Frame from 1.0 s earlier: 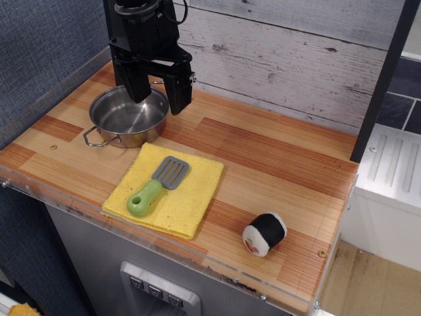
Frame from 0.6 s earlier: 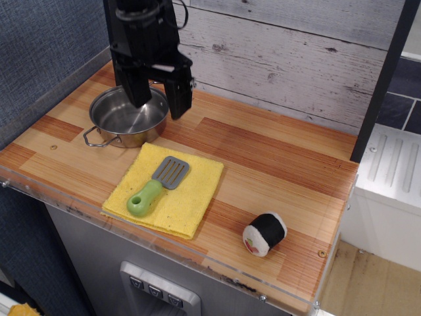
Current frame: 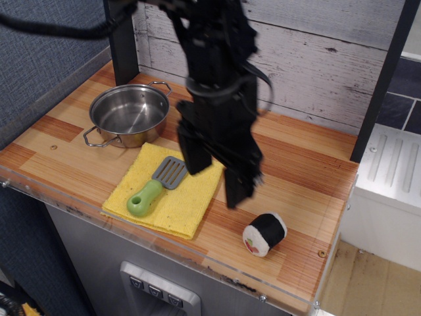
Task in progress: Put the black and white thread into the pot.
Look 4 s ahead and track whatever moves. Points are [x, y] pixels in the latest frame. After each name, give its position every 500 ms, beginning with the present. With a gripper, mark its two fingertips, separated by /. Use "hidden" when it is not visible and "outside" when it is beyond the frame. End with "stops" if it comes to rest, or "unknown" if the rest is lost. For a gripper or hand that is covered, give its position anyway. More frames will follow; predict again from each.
black and white plush sushi roll: [264, 234] [264, 234] [264, 234] [253, 213] [199, 105] [142, 79] [137, 91] [132, 102] [132, 105]
black robot gripper: [197, 171]/[235, 206] [219, 213]/[254, 255] [241, 225]/[273, 260] [241, 212]/[266, 235] [186, 109]/[213, 121] [132, 84]/[156, 92] [133, 89]/[164, 97] [133, 93]/[173, 103] [164, 94]/[203, 109]

